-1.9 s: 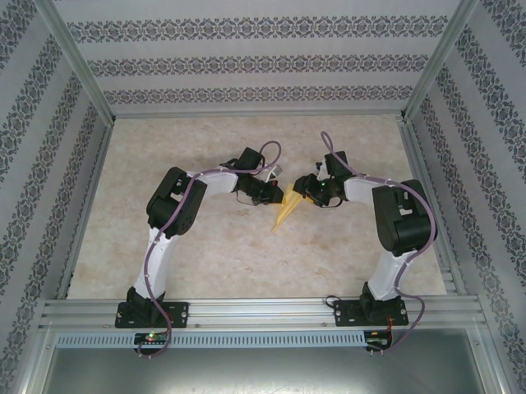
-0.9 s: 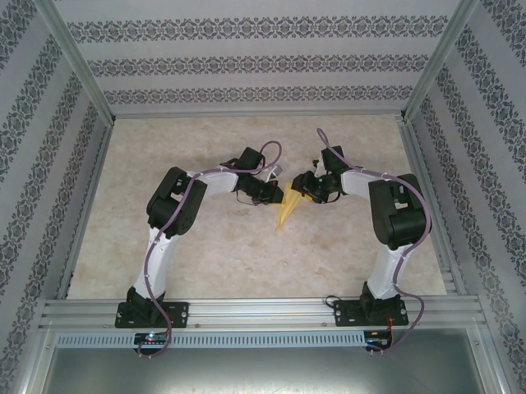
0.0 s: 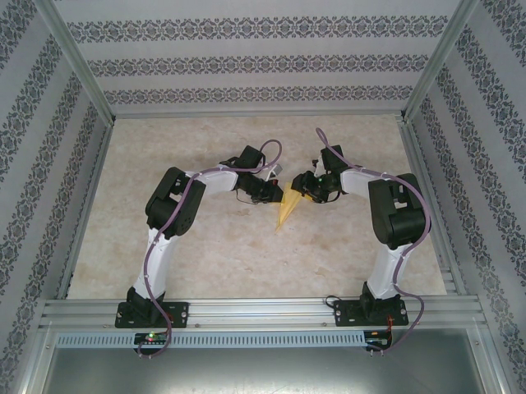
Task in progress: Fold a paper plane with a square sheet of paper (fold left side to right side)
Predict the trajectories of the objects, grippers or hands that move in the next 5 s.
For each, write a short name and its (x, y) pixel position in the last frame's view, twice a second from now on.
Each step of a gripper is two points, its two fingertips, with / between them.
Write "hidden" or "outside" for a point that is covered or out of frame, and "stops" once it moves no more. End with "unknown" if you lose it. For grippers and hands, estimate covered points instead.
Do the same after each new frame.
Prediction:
robot's left gripper: (283, 201)/(283, 201) (284, 199)/(284, 199) (284, 201)/(284, 201) (284, 202)/(284, 202) (284, 202)/(284, 202) (284, 202)/(284, 202) (284, 202)/(284, 202) (280, 200)/(285, 199) (283, 199)/(285, 199) (289, 216)/(292, 215) (287, 217)/(289, 217)
robot's right gripper: (293, 189)/(303, 195) (293, 189)/(303, 195) (293, 189)/(303, 195) (296, 188)/(305, 194) (289, 190)/(291, 192) (291, 194)/(293, 196) stops

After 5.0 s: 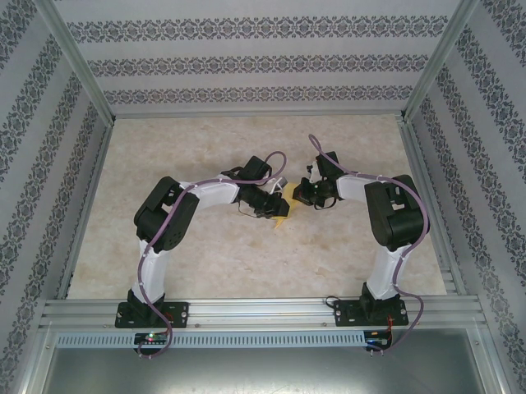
robot's right gripper: (295, 199)/(295, 199) (295, 199)/(295, 199) (295, 199)/(295, 199) (295, 199)/(295, 199) (295, 199)/(295, 199) (296, 185)/(296, 185) (286, 205)/(287, 205) (286, 207)/(287, 208) (292, 203)/(292, 203) (300, 195)/(300, 195) (303, 192)/(303, 192)

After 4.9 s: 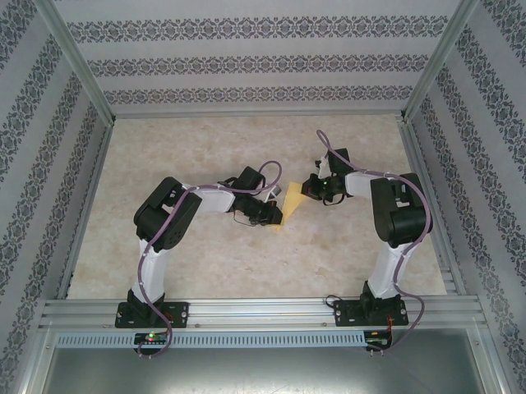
robot's right gripper: (303, 192)/(303, 192) (304, 191)/(304, 191) (304, 190)/(304, 190) (299, 191)/(299, 192) (291, 195)/(292, 195) (297, 193)/(297, 193) (304, 186)/(305, 186) (287, 193)/(287, 193) (296, 191)/(296, 191) (302, 187)/(303, 187) (296, 187)/(296, 187)

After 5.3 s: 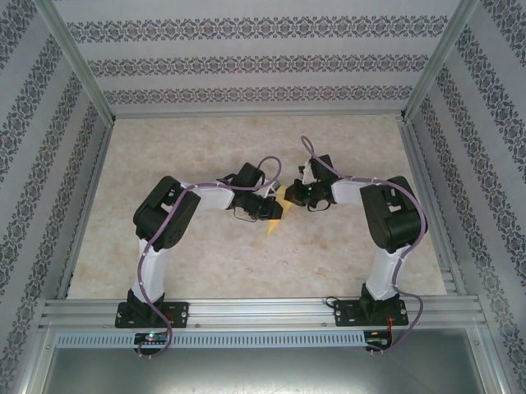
yellow paper plane: (281, 205) (281, 205) (281, 206) (281, 206) (281, 206) (282, 206) (282, 205) (283, 206) (275, 210) (267, 218) (278, 223)
robot's left gripper: (281, 218)/(283, 218) (283, 217)/(285, 216) (278, 230)/(281, 229) (275, 236)/(277, 235) (274, 237)/(276, 237) (270, 240)/(273, 239) (251, 206)/(262, 205) (240, 203)/(253, 201) (227, 198)/(243, 196) (211, 191)/(230, 188) (212, 193)/(232, 190)
robot's right gripper: (285, 198)/(285, 198) (285, 199)/(285, 200) (286, 200)/(286, 200) (286, 200)/(286, 200) (286, 200)/(287, 200) (286, 196)/(289, 197) (280, 191)/(298, 194) (282, 211)/(292, 211) (273, 202)/(273, 202) (281, 227)/(283, 227) (284, 219)/(297, 219)

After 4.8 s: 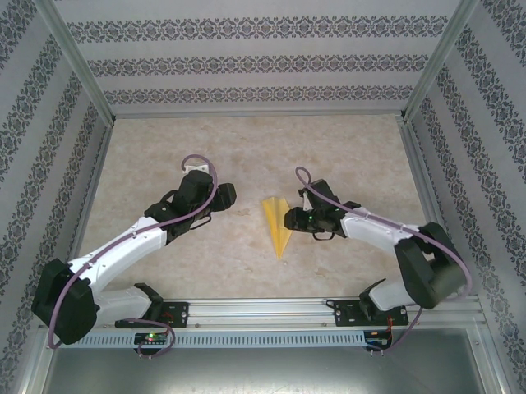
yellow paper plane: (278, 223) (278, 223) (278, 223) (274, 222) (283, 167) (288, 168) (290, 170) stops
robot's left gripper: (211, 193)/(231, 190) (212, 193)/(234, 190) (212, 194)/(233, 191) (211, 193)/(233, 191) (210, 195)/(237, 196) (217, 195)/(242, 206) (214, 191)/(240, 204) (199, 184)/(228, 193) (157, 186)/(189, 183) (145, 196)/(176, 194) (157, 191)/(186, 193)
robot's right gripper: (287, 223)/(296, 224) (277, 234)/(292, 233) (275, 238)/(286, 238) (272, 234)/(275, 234) (282, 180)/(283, 180) (288, 180)/(289, 180) (287, 183)/(292, 183) (291, 176)/(305, 176) (337, 172)/(368, 175) (349, 184)/(377, 189) (342, 177)/(369, 178)

